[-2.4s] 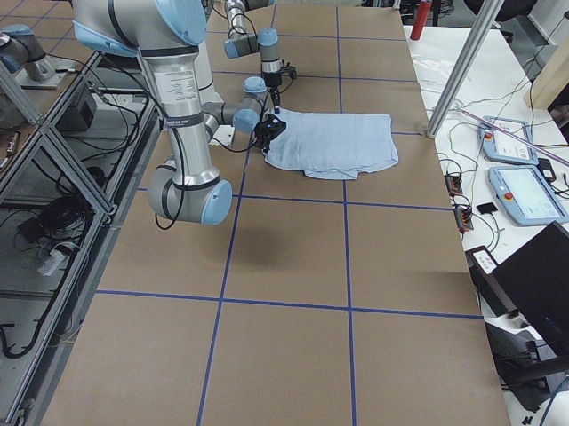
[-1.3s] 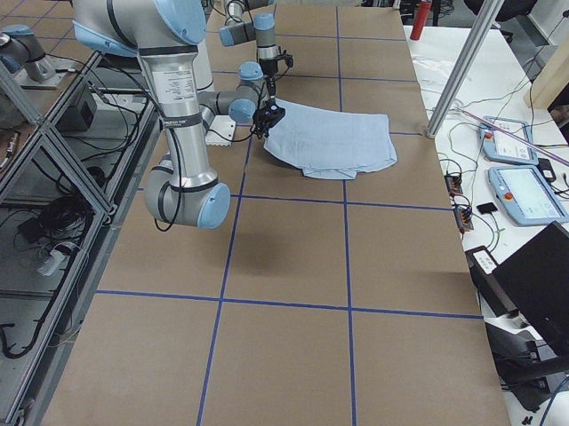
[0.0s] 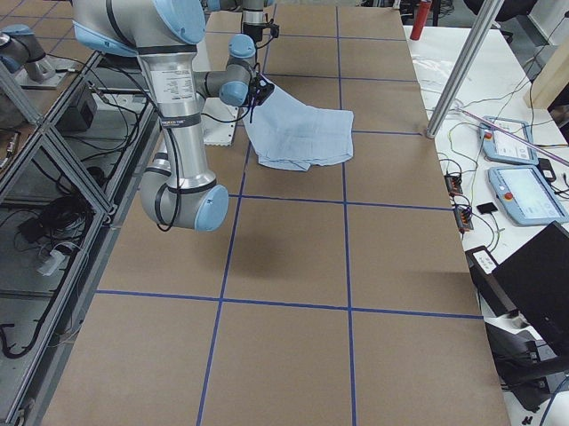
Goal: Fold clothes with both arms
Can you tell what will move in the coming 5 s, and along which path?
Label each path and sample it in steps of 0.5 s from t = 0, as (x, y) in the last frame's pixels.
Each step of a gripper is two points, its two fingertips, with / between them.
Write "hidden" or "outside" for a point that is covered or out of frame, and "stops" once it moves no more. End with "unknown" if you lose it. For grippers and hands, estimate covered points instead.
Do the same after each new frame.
light blue shirt: (297, 130) (302, 132) (308, 135) (311, 136) (313, 137) stops
robot's left gripper: (252, 75)/(252, 75) (269, 80)/(269, 80) (292, 88)/(293, 88) (308, 95)/(308, 95) (321, 96)/(321, 96) (333, 100)/(333, 100) (338, 105)/(338, 105) (340, 106)/(340, 106) (340, 106)/(340, 107) (344, 101)/(347, 104) (355, 82)/(363, 88)
robot's right gripper: (249, 106)/(249, 107) (269, 114)/(268, 114) (290, 117)/(290, 117) (310, 120)/(310, 120) (325, 119)/(325, 119) (336, 122)/(336, 122) (341, 125)/(341, 125) (344, 132)/(343, 132) (344, 136)/(344, 136) (350, 133)/(345, 138) (351, 122)/(340, 136)

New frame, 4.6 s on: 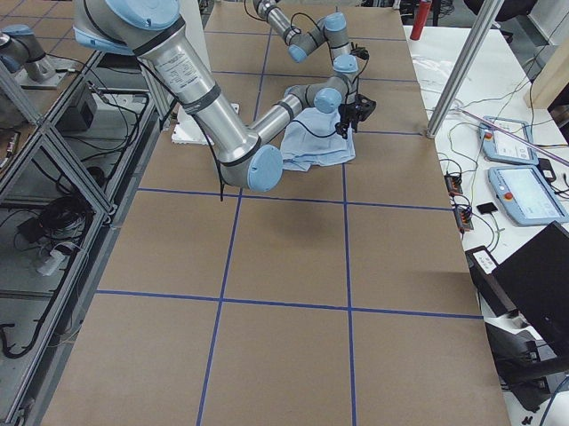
robot's left gripper: (347, 96)/(352, 100) (357, 78)/(365, 84) (362, 57)/(367, 65) (362, 53)/(367, 61) (362, 52)/(367, 61) (361, 53)/(366, 61) (363, 50)/(367, 58) (364, 26)/(364, 35) outside/(354, 5) outside outside
robot's right gripper: (353, 130)/(345, 138) (346, 120)/(336, 135) (328, 116)/(324, 131) (330, 118)/(329, 131) (339, 120)/(340, 132) (352, 120)/(353, 132) (367, 112)/(369, 124) (378, 130)/(383, 144) (373, 182)/(384, 203) (354, 228)/(365, 255) (337, 253)/(343, 283)

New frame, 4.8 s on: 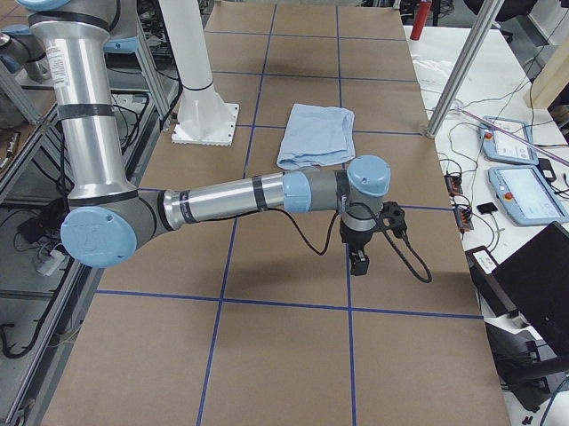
robot's right gripper: (347, 241)/(356, 270) (331, 260)/(335, 290) (328, 254)/(330, 285) (325, 252)/(325, 283) (316, 257)/(316, 288) (306, 259)/(303, 290) stops

